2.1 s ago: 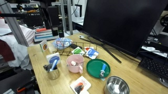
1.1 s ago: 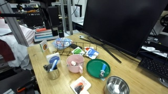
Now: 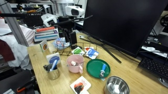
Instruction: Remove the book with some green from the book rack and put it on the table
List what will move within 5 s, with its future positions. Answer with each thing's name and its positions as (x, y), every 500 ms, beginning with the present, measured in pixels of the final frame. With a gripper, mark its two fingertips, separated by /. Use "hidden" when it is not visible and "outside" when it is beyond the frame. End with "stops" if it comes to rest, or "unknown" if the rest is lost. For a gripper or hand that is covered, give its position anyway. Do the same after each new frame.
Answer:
gripper: (73, 49)/(67, 43) (73, 48)/(67, 42) (73, 49)/(69, 43) (74, 51)/(70, 44) (74, 51)/(70, 44) (74, 48)/(70, 42) (71, 44)/(66, 39) (72, 43)/(66, 39) (71, 43)/(65, 40) (73, 47)/(68, 45) (78, 49)/(72, 48)

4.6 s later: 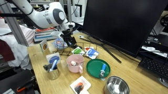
small white book with green circle: (78, 51) (78, 51) (78, 51) (78, 51) (79, 51) (79, 51) (79, 51) (80, 51) (80, 51) (81, 50) (82, 49)
gripper: (75, 48)/(69, 46) (78, 50)/(73, 48) (76, 52)/(71, 51) (75, 51)/(70, 50) (76, 53)/(71, 52) (76, 53)/(71, 53) (78, 53)/(72, 53) (79, 53)/(74, 53) (80, 53)/(75, 54) (80, 52)/(78, 53) (80, 53)/(79, 53)

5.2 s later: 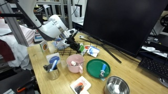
gripper: (80, 53)/(79, 53) (80, 52)/(79, 52) (78, 52)/(77, 52) (77, 52)/(76, 51) (77, 48)/(76, 48) (74, 51)/(72, 50) (76, 51)/(72, 48) (76, 51)/(71, 47) (76, 49)/(70, 47) (78, 48)/(71, 46) (78, 48)/(72, 47)

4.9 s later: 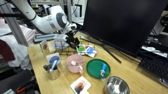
small white book with green circle: (82, 49) (82, 50) (87, 48) (90, 46) (89, 45) (86, 45) (84, 45) (81, 42) (78, 40) (74, 41) (68, 44)
black wire book rack: (74, 48) (74, 48) (77, 46) (79, 45) (78, 46) (74, 47) (73, 47) stops
small white book with blue circle: (91, 52) (91, 52) (94, 49) (97, 46) (95, 46) (92, 46) (90, 48) (90, 49) stops
small white book with red circle: (88, 49) (88, 49) (91, 47) (93, 46) (92, 46) (90, 47) (89, 48) stops
gripper: (78, 48)/(72, 47) (79, 47)/(72, 46) (89, 52)/(83, 52) (90, 50)/(87, 50) (89, 49)/(88, 49) (84, 49)/(83, 49) (81, 50)/(80, 50) (78, 46)/(77, 45) (72, 43)/(71, 43) (68, 43)/(68, 42) (62, 47)/(61, 46)

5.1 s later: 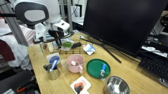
small white book with green circle: (67, 45) (60, 43) (54, 40) (52, 36) (52, 36) (52, 36) (48, 37) (41, 40) (38, 46) (43, 51) (46, 55)
gripper: (60, 48)/(59, 47) (52, 45)/(51, 44) (49, 44)/(49, 43) (45, 39)/(45, 38) (45, 39)/(45, 38) (45, 39)/(45, 38) (43, 40)/(43, 39) (34, 44)/(35, 43) (30, 50)/(30, 49) (37, 54)/(38, 53) (41, 58)/(41, 57)

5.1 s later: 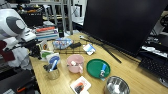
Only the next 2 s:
gripper: (41, 59)/(41, 57) (41, 59)/(41, 58) (39, 62)/(40, 59) (37, 57)/(38, 51) (35, 56)/(37, 49)

